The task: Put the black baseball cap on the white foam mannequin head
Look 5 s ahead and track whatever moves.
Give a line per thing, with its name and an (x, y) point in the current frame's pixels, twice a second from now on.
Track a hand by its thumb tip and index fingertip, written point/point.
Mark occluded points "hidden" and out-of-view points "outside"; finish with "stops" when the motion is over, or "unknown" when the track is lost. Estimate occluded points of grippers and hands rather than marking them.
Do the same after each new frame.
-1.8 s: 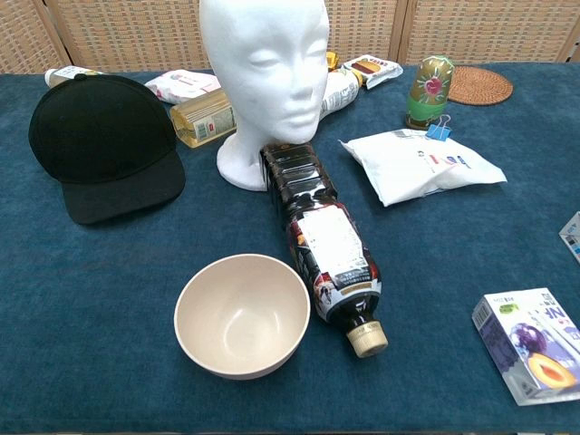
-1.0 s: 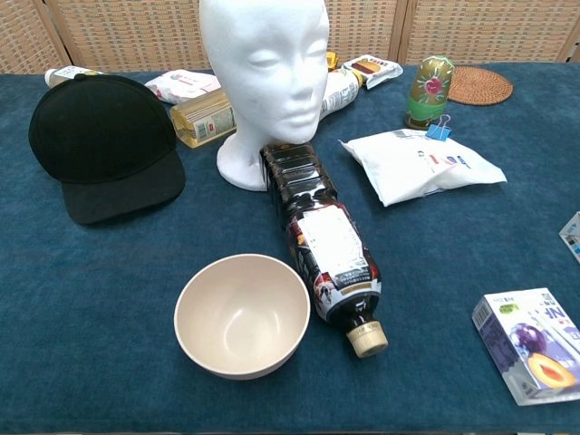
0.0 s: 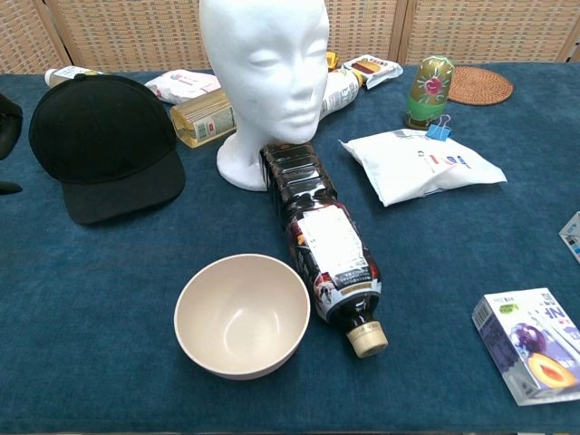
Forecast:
black baseball cap: (107, 147) (107, 147) (107, 147) (107, 147) (106, 136) (106, 112) (106, 94) (98, 90) (71, 63) (99, 13) (172, 2)
five-fingered robot hand: (21, 188)/(3, 157) (85, 217)/(72, 188) (117, 217)/(99, 197) (134, 214)/(115, 200) (136, 196)/(121, 175) (125, 157)/(114, 130) (113, 126)/(104, 103) (98, 112)/(90, 92) outside outside outside

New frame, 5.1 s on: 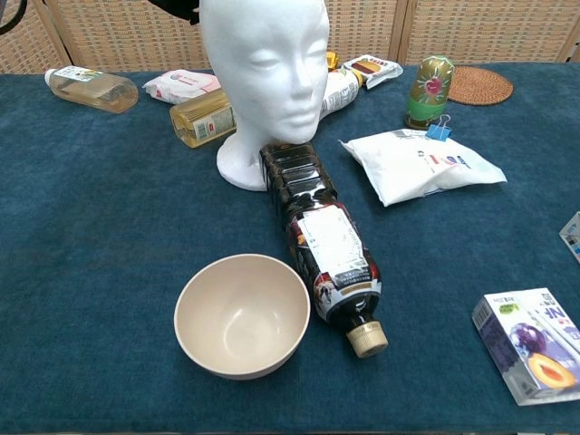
black baseball cap: (188, 2) (231, 0) (248, 0) (251, 0) stops
five-fingered robot hand: outside outside outside outside (208, 2)/(199, 0) (207, 9)/(199, 1) (208, 15)/(201, 3) (209, 16)/(203, 4) (208, 17)/(194, 0) (209, 15)/(177, 0) (132, 35)/(100, 0)

